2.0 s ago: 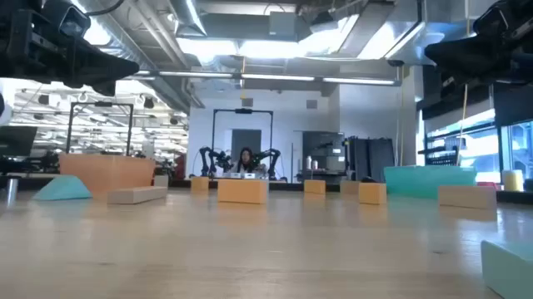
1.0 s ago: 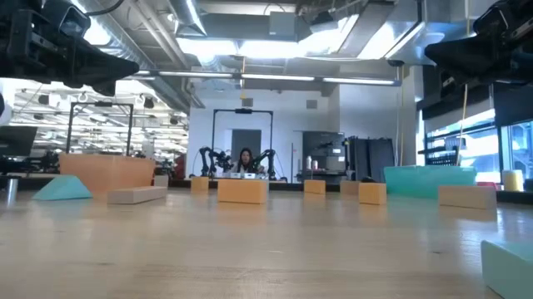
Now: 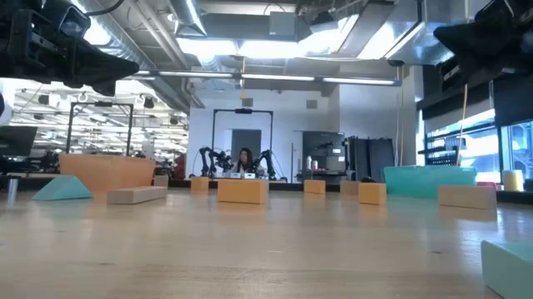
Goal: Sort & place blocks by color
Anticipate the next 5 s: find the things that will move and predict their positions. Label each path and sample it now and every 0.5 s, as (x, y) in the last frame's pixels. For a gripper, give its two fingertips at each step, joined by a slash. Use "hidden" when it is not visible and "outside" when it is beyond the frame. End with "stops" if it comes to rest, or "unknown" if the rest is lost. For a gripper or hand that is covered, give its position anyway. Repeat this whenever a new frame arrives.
robot's left gripper: (135, 67)/(135, 67) (135, 67)/(135, 67) (135, 68)/(135, 68) (135, 67)/(135, 67) (135, 67)/(135, 67) (138, 65)/(138, 65) (140, 55)/(140, 55) (152, 26)/(152, 26) (158, 23)/(158, 23) (158, 22)/(158, 22) (161, 26)/(161, 26)
robot's right gripper: (436, 32)/(436, 32) (440, 30)/(440, 30) (451, 31)/(451, 31) (451, 61)/(449, 64) (447, 79)/(447, 79) (435, 95)/(437, 101) (448, 128)/(456, 129) (454, 154)/(461, 154) (452, 154)/(458, 155) (455, 174)/(463, 173) (457, 191)/(464, 187)

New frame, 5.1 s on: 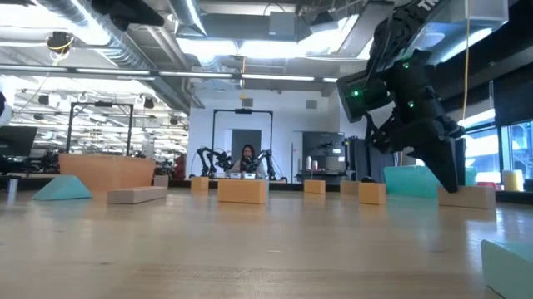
tan rectangular block: (466, 197) (465, 196) (455, 188) (436, 134) hidden hidden hidden hidden hidden hidden hidden
robot's left gripper: (165, 22)/(165, 22) (174, 15)/(174, 15) (178, 25)/(178, 25) (180, 27)/(180, 27) (187, 42)/(187, 42) (190, 44)/(190, 44) (190, 44)/(190, 44) (190, 44)/(190, 44) (187, 45)/(187, 45) (171, 53)/(171, 53) (169, 55)/(169, 55)
robot's right gripper: (454, 194)/(461, 189) (446, 209)/(452, 205) (437, 195)/(441, 193) (421, 141)/(425, 138) (413, 141)/(421, 138) (415, 165)/(424, 163) (415, 173)/(428, 172) (381, 131)/(392, 133) (370, 62)/(374, 69) (385, 30)/(377, 46) (383, 29)/(374, 45)

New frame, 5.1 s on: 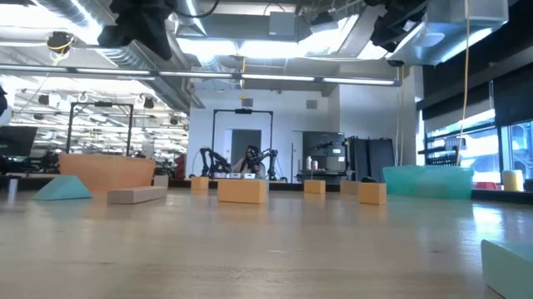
long flat tan block: (137, 195) (137, 195) (137, 195) (137, 195) (137, 195) (137, 195) (138, 195) (149, 175) (166, 141) (183, 107) (217, 72)
robot's left gripper: (170, 59)/(170, 59) (159, 71)/(163, 68) (138, 101)/(164, 93) (134, 144)/(164, 144) (127, 180)/(160, 185) (123, 194)/(157, 200) (113, 195)/(147, 202) (119, 198)/(136, 202) (136, 171)/(149, 173) (171, 115)/(179, 110) (223, 79)/(227, 66)
robot's right gripper: (383, 29)/(374, 45) (383, 29)/(374, 45) (383, 29)/(374, 45) (382, 29)/(373, 45) (382, 29)/(373, 45) (381, 28)/(373, 45) (381, 28)/(373, 45) (381, 28)/(372, 45) (380, 28)/(372, 44) (374, 26)/(365, 42) (350, 13)/(345, 29)

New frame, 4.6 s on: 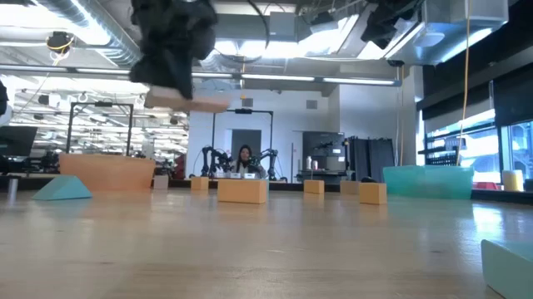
long flat tan block: (187, 100) (225, 65) (251, 33) (257, 26) (258, 26) (260, 20) (262, 14) (263, 13) (263, 18) (285, 42) (324, 76)
robot's left gripper: (182, 107)/(189, 100) (231, 71)/(235, 57) (247, 39)/(248, 22) (257, 34)/(257, 16) (257, 32)/(257, 14) (257, 33)/(257, 15) (264, 17)/outside (264, 20)/(263, 1) (264, 18)/(263, 5) (265, 27)/(264, 15) (266, 60)/(268, 53)
robot's right gripper: (369, 24)/(361, 39) (348, 12)/(343, 27) (344, 16)/(338, 31) (313, 15)/(302, 24) (288, 10)/(277, 18) (288, 6)/(277, 14) (287, 8)/(276, 16) (285, 2)/(273, 11) (279, 7)/(275, 10) (281, 13)/(277, 16) (298, 44)/(297, 46)

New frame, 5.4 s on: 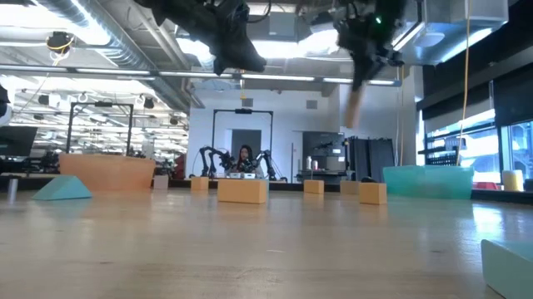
long flat tan block: (355, 104) (381, 131) (408, 159) hidden hidden hidden hidden hidden hidden hidden hidden
robot's left gripper: (265, 68)/(266, 63) (265, 68)/(266, 64) (265, 68)/(266, 63) (265, 68)/(266, 63) (248, 87)/(250, 82) (222, 93)/(221, 87) (225, 87)/(223, 82) (243, 76)/(243, 70) (242, 83)/(243, 77) (242, 85)/(242, 69) (242, 118)/(236, 112)
robot's right gripper: (358, 93)/(360, 93) (410, 135)/(414, 134) (414, 160)/(417, 158) (407, 164)/(417, 161) (366, 125)/(372, 130) (360, 104)/(362, 115) stops

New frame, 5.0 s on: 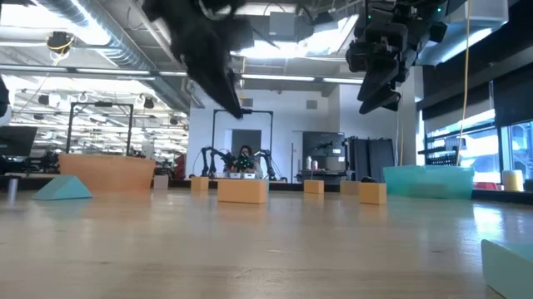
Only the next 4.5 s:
orange rectangular block: (242, 191) (242, 191) (242, 191) (242, 191) (240, 188) (231, 151) (177, 121) (132, 117) (121, 138) (117, 153)
robot's left gripper: (242, 118)/(236, 112) (238, 164)/(230, 163) (245, 192)/(237, 194) (253, 201)/(246, 206) (252, 201)/(249, 205) (241, 159)/(243, 160) (185, 107)/(192, 109) (131, 122)/(139, 124) (121, 147)/(130, 149) (115, 168)/(124, 171)
robot's right gripper: (359, 102)/(361, 113) (360, 82)/(356, 97) (365, 63)/(356, 80) (365, 63)/(356, 80) (361, 63)/(352, 79) (359, 61)/(349, 77) (356, 60)/(346, 75) (362, 49)/(348, 65) stops

